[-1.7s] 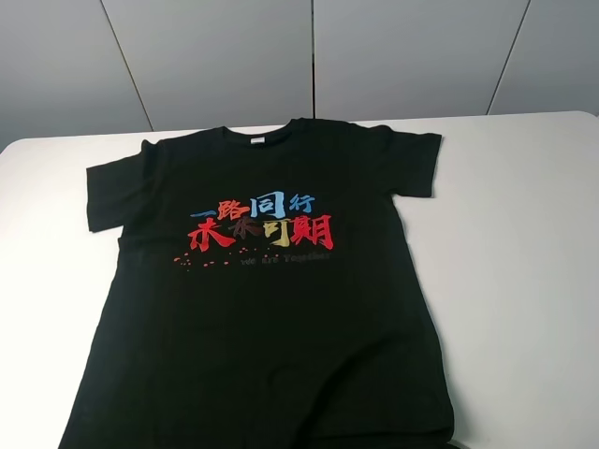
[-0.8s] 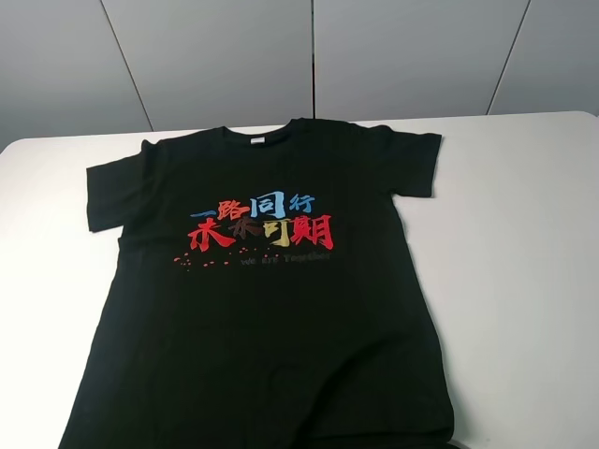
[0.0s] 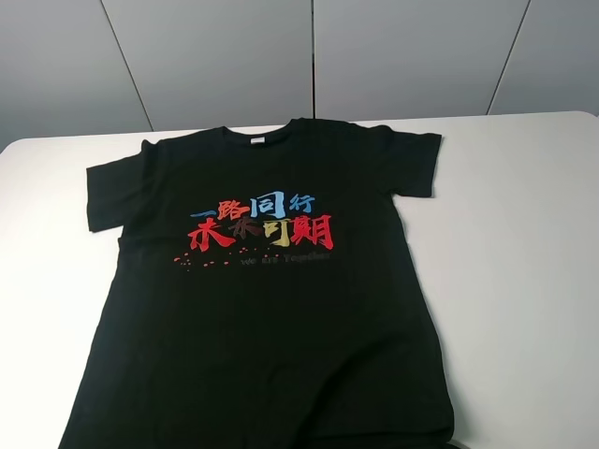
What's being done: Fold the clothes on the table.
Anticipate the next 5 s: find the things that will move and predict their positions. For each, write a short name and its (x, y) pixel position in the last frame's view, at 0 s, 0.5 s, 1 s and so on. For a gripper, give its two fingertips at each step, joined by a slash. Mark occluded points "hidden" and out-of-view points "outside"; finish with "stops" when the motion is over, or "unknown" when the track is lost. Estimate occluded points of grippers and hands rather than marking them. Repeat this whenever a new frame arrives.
left gripper: outside outside outside outside outside (140, 252)/(103, 235) (151, 261)/(108, 241) (148, 260)/(112, 241) (146, 257)/(118, 242) (139, 250)/(128, 244) (139, 249)/(129, 244)
right gripper: outside outside (563, 181)/(597, 178) (506, 201)/(550, 192) (448, 220)/(502, 206) (415, 231)/(473, 214) (413, 232)/(471, 215) (413, 232)/(470, 215) (413, 232)/(470, 215) (411, 232)/(467, 214) (386, 227)/(438, 206)

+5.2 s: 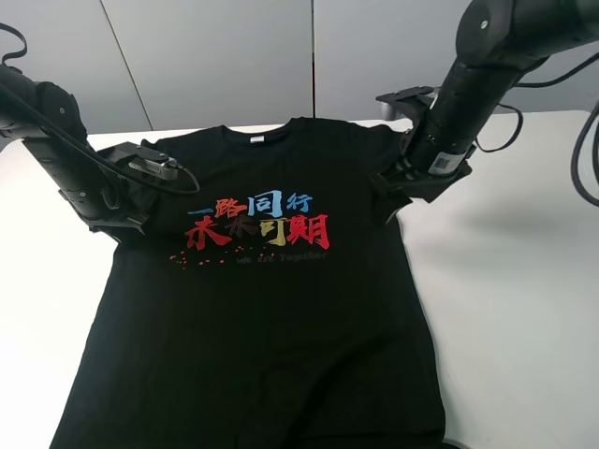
black printed T-shirt: (257, 283) (257, 283) (257, 283) (257, 283) (258, 283) (260, 280) (276, 191) (278, 101) (274, 134) (269, 206) (269, 228)
left gripper: (139, 249)/(129, 244) (139, 249)/(129, 244) (139, 249)/(129, 244) (139, 249)/(129, 244) (139, 249)/(130, 244) (140, 238)/(131, 234) (136, 125)/(127, 123) outside outside (81, 165)/(73, 170) (93, 183)/(85, 189)
right gripper: (377, 225)/(428, 203) (358, 236)/(407, 209) (359, 243)/(407, 217) (359, 242)/(407, 215) (359, 234)/(374, 229) (363, 231)/(373, 228) (372, 119)/(381, 116) outside outside (420, 174)/(431, 180) (420, 208)/(431, 215)

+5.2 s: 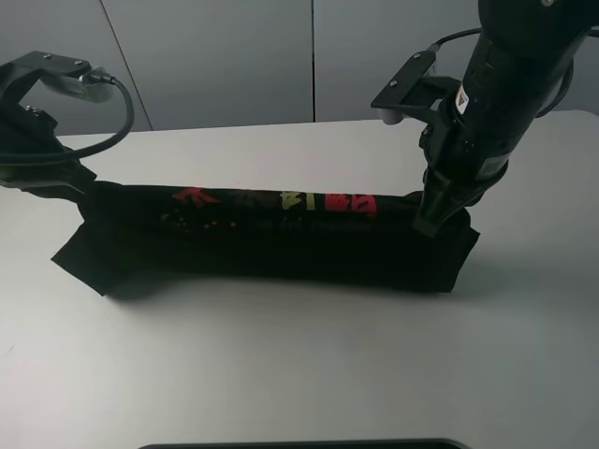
black printed T-shirt: (269, 238) (283, 237) (298, 236) (301, 236) (301, 236) (301, 236) (299, 237) (303, 235) (347, 229) (356, 214) (348, 196)
left gripper: (98, 192)/(91, 198) (120, 198)/(101, 200) (143, 203)/(112, 202) (157, 199)/(106, 199) (164, 202)/(115, 201) stops
right gripper: (419, 224)/(431, 232) (406, 214)/(441, 208) (393, 204)/(451, 184) (400, 206)/(474, 193) (410, 212)/(481, 208) (404, 239)/(473, 236) (403, 245)/(464, 243) (414, 238)/(440, 237) (453, 212)/(466, 213) (423, 182)/(435, 184) (369, 152)/(379, 155)

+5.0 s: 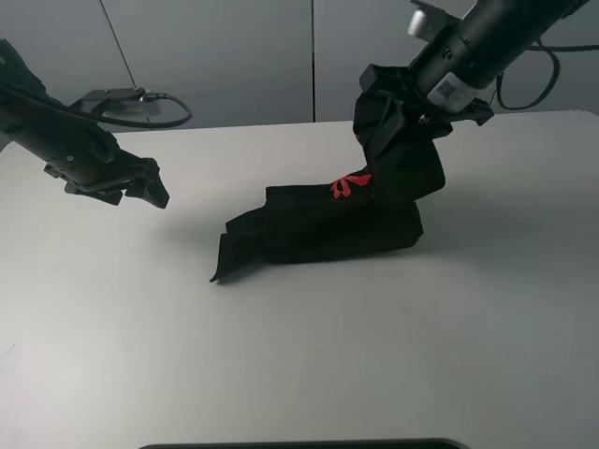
black printed T-shirt: (348, 196) (326, 207) (304, 217) (299, 220) stops
left gripper: (166, 206)/(117, 204) (169, 205)/(122, 204) (173, 203)/(126, 204) (220, 188)/(184, 189) (283, 190)/(261, 183) (262, 200)/(234, 185) (224, 211)/(186, 190) (164, 143)/(112, 131) outside outside outside
right gripper: (369, 152)/(379, 155) (349, 157)/(383, 150) (329, 163)/(387, 144) (384, 160)/(449, 137) (417, 161)/(482, 141) (417, 161)/(481, 143) (411, 162)/(474, 145) (429, 129)/(499, 109) (489, 144)/(570, 142) (558, 186)/(596, 186) outside

